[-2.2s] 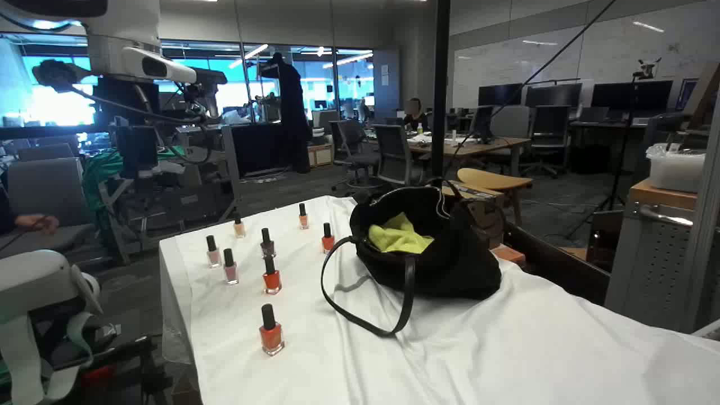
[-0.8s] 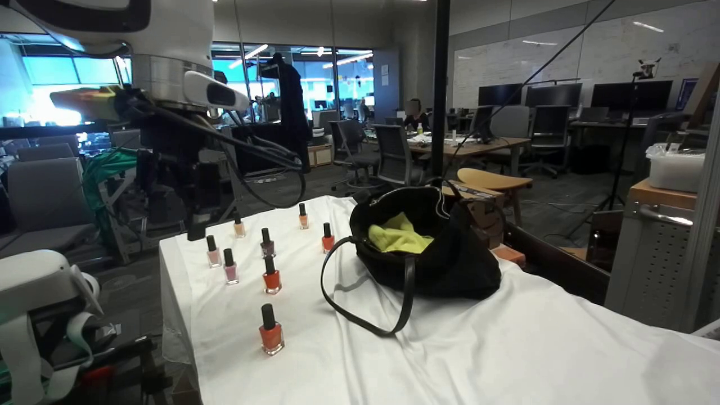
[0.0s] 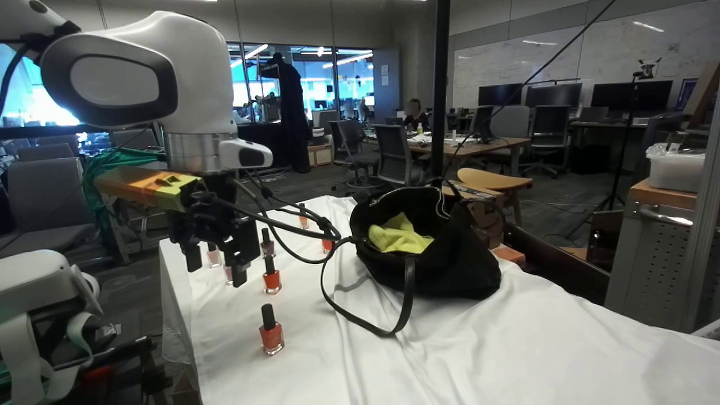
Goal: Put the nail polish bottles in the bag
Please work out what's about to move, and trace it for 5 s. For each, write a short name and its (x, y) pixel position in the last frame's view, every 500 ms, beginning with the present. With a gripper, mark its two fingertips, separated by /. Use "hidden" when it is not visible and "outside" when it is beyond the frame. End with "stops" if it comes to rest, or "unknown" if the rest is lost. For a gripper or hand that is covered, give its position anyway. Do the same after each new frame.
gripper: (240, 283)/(197, 270) (251, 294)/(208, 281) (262, 305)/(221, 291) (270, 308)/(228, 295) (270, 306)/(227, 294) (271, 301)/(228, 292) (274, 306)/(229, 297) (274, 312)/(230, 301) (281, 319)/(236, 308) (289, 331)/(246, 318) (293, 341)/(251, 326)

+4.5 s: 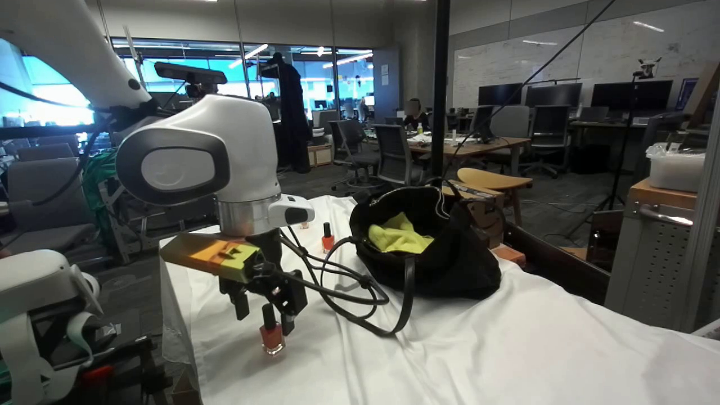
coral nail polish bottle: (271, 332) (272, 332) (272, 332) (272, 332) (272, 332) (272, 332) (272, 332) (272, 332) (271, 333) (279, 322) (308, 280)
gripper: (288, 330)/(245, 318) (293, 340)/(251, 325) (294, 344)/(254, 327) (298, 343)/(259, 326) (298, 344)/(259, 327) (298, 343)/(259, 326) (297, 344)/(259, 326) (293, 345)/(263, 331) (286, 346)/(270, 338) (289, 346)/(272, 339) (325, 293)/(308, 291)

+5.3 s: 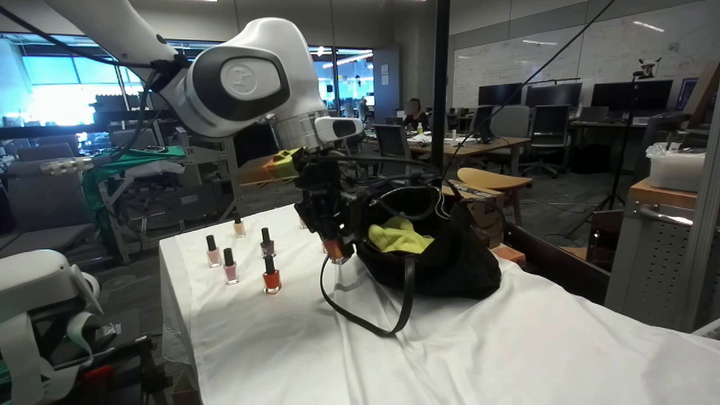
coral nail polish bottle: (331, 244) (362, 204) (376, 223) (384, 241) (386, 247) stops
gripper: (351, 254)/(335, 253) (380, 209)/(367, 208) (397, 207)/(383, 205) (408, 204)/(379, 201) (384, 210)/(355, 206) (331, 223)/(304, 218) (288, 252)/(262, 245) (271, 265)/(244, 258) (273, 265)/(244, 259) (278, 270)/(247, 264) (282, 277)/(250, 271)

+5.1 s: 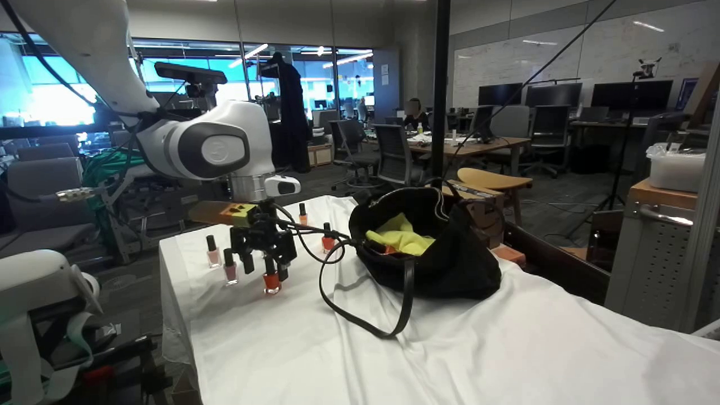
red nail polish bottle: (271, 277) (271, 277) (271, 277) (273, 277) (275, 277) (276, 277) (276, 277) (276, 278) (290, 262) (315, 236) (352, 210)
gripper: (283, 278)/(251, 272) (285, 281)/(253, 276) (287, 284)/(254, 280) (292, 283)/(259, 279) (297, 282)/(263, 280) (298, 282)/(264, 280) (294, 286)/(269, 284) (288, 287)/(273, 286) (300, 283)/(285, 283) (330, 243)/(316, 244) (368, 211)/(356, 211)

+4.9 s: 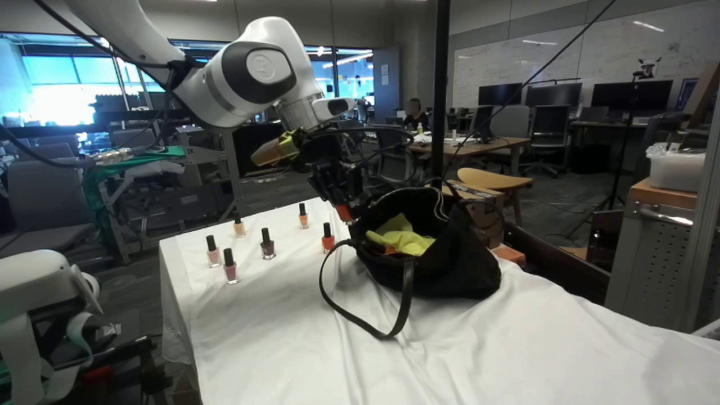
red nail polish bottle: (342, 209) (380, 210) (402, 227) (410, 246) (414, 254) stops
gripper: (359, 216)/(346, 217) (396, 215)/(385, 214) (423, 231)/(408, 228) (425, 228)/(401, 224) (388, 228)/(364, 226) (321, 226)/(301, 223) (278, 241)/(261, 235) (253, 255)/(236, 247) (242, 251)/(225, 242) (241, 255)/(223, 245) (241, 264)/(223, 252)

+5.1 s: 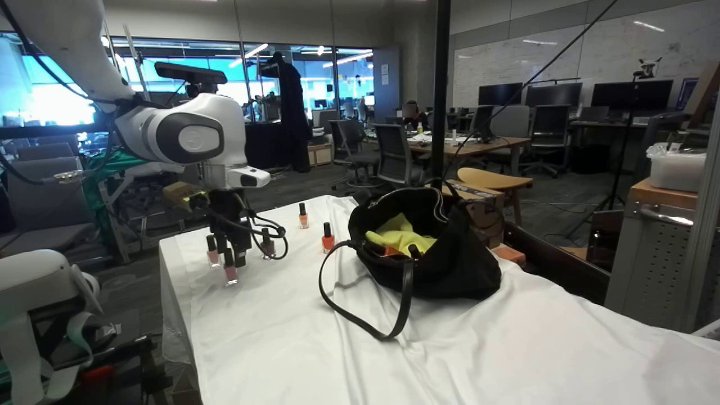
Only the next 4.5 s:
gripper: (241, 265)/(224, 253) (239, 269)/(223, 256) (235, 276)/(220, 262) (240, 278)/(225, 264) (249, 278)/(233, 265) (250, 278)/(234, 265) (247, 279)/(232, 266) (242, 279)/(226, 267) stops

